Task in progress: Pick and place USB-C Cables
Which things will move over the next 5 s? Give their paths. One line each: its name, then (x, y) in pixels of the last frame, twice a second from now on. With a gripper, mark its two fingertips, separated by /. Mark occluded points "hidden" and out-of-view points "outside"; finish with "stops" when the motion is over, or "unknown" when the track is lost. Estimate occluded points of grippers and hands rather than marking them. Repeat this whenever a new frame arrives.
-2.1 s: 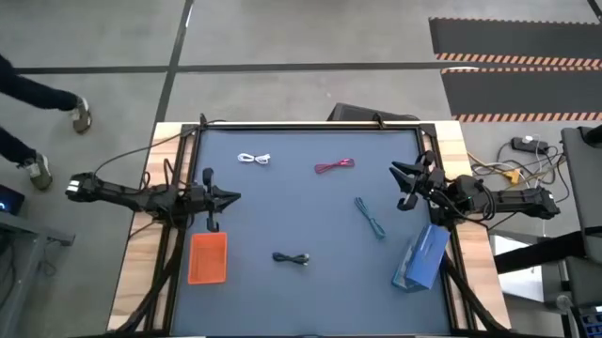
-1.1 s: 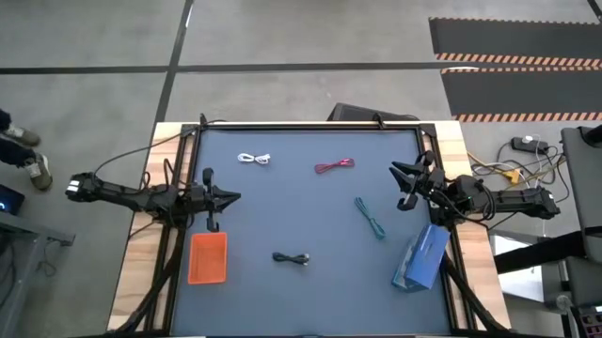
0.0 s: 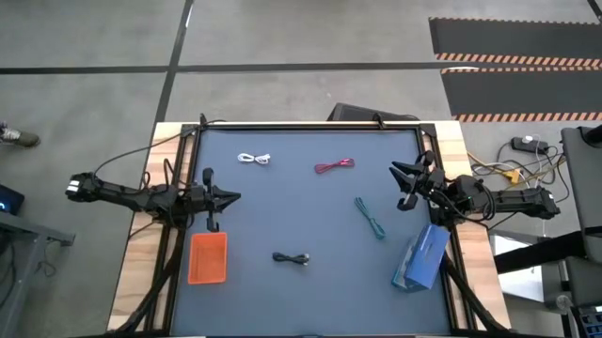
robot's left gripper: (241, 197)/(241, 197) (241, 197)/(241, 197) (241, 197)/(241, 197) (241, 197)/(241, 197) (241, 196)/(241, 196) (230, 185)/(230, 185) (228, 176)/(228, 176) (232, 176)/(232, 176) stops
robot's right gripper: (383, 172)/(385, 167) (383, 171)/(385, 168) (383, 172)/(385, 167) (383, 171)/(385, 168) (383, 172)/(385, 167) (386, 168)/(387, 165) (390, 166)/(390, 163) (389, 159)/(391, 156) (382, 157)/(383, 154) (369, 165)/(371, 162) (350, 173)/(351, 170)

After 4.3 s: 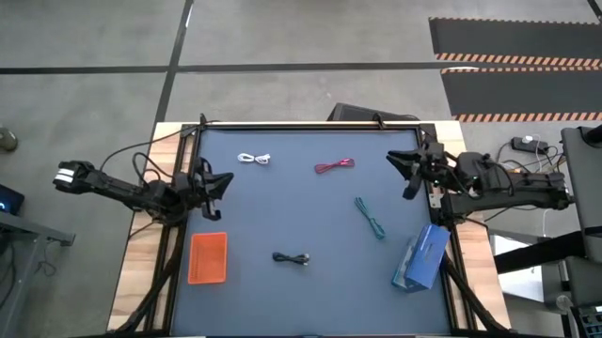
robot's left gripper: (234, 175)/(234, 175) (234, 175)/(234, 175) (221, 167)/(221, 167) (213, 163)/(213, 163) (216, 164)/(216, 164) stops
robot's right gripper: (375, 161)/(376, 159) (360, 169)/(361, 166) (340, 173)/(341, 170) (329, 177)/(330, 174) (318, 193)/(320, 190) (315, 198)/(317, 195) (330, 202)/(330, 199) (325, 174)/(325, 171) (326, 171)/(327, 167) stops

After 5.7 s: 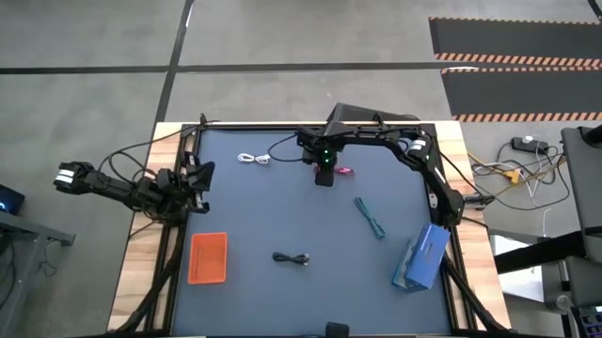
pink coiled cable: (333, 170) (326, 173) (303, 183) (279, 193) (285, 195) (298, 195) (306, 196) stops
robot's left gripper: (217, 165)/(217, 165) (218, 165)/(218, 165) (219, 166)/(219, 166) (220, 166)/(220, 166) (222, 167)/(222, 167) (242, 177)/(242, 177) (267, 184)/(267, 184) (284, 197)/(284, 197) (297, 194)/(300, 204) (309, 192)/(312, 203) (310, 197)/(311, 198)
robot's right gripper: (324, 171)/(324, 170) (318, 172)/(318, 172) (292, 183)/(292, 183) (270, 190)/(270, 190) (285, 192)/(285, 192) (300, 191)/(300, 190) (303, 192)/(303, 192) (307, 195)/(307, 195) stops

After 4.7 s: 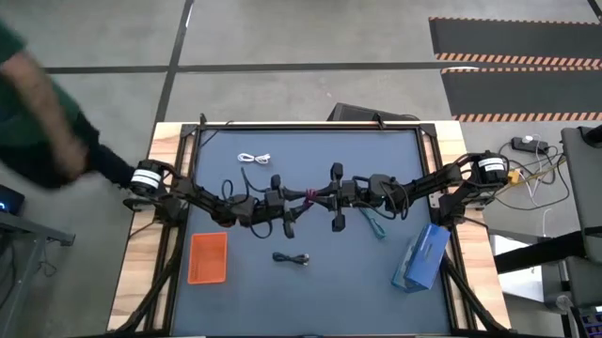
pink coiled cable: (309, 197) (309, 195) (299, 193) (247, 225) (212, 249) (204, 255) (203, 257) (205, 258) stops
robot's left gripper: (310, 194)/(312, 201) (310, 197)/(311, 198) (302, 196)/(302, 197) (245, 228)/(245, 228) (217, 247)/(218, 248) (208, 252)/(209, 252) (209, 247)/(210, 248) (205, 251)/(206, 252) (207, 266)/(208, 266) (206, 258)/(206, 258) (206, 258)/(207, 258)
robot's right gripper: (307, 196)/(307, 196) (307, 198)/(307, 189) (326, 183)/(329, 170) (335, 176)/(338, 165) (337, 178)/(338, 169) (337, 177)/(338, 170) stops

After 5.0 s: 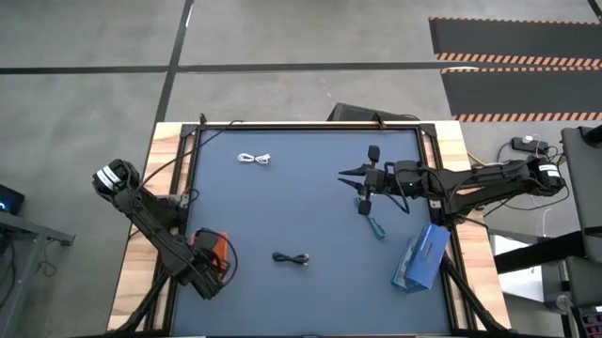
robot's left gripper: (206, 258)/(207, 258) (203, 259)/(208, 262) (209, 262)/(215, 266) (246, 241)/(251, 246) (270, 226)/(272, 233) (274, 207)/(275, 214) (269, 199)/(270, 206) (266, 196)/(267, 203) (264, 189)/(264, 196) (260, 184)/(261, 191) (257, 178)/(258, 184)
robot's right gripper: (338, 178)/(338, 174) (338, 178)/(338, 174) (338, 178)/(338, 174) (338, 178)/(339, 175) (337, 188)/(337, 185) (338, 190)/(338, 187) (338, 198)/(338, 195) (341, 199)/(342, 196) (347, 196)/(347, 193) (346, 195)/(346, 192) (357, 203)/(358, 201)

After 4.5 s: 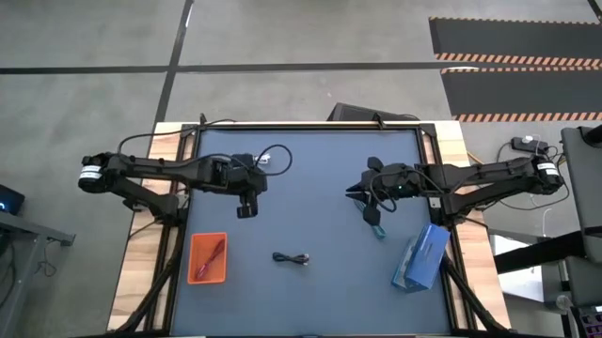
robot's left gripper: (260, 184)/(261, 191) (257, 178)/(258, 184) (257, 172)/(258, 179) (261, 170)/(262, 177) (264, 171)/(266, 177) (265, 173)/(267, 179) (260, 161)/(261, 168) (258, 155)/(259, 166) (254, 149)/(256, 159) (255, 155)/(256, 162) (261, 150)/(262, 151)
robot's right gripper: (346, 195)/(346, 192) (357, 203)/(358, 201) (352, 202)/(352, 199) (362, 211)/(363, 208) (368, 210)/(369, 208) (371, 210)/(373, 208) (365, 204)/(366, 202) (356, 199)/(357, 196) (357, 198)/(357, 196) (357, 198)/(357, 196) (347, 197)/(347, 194)

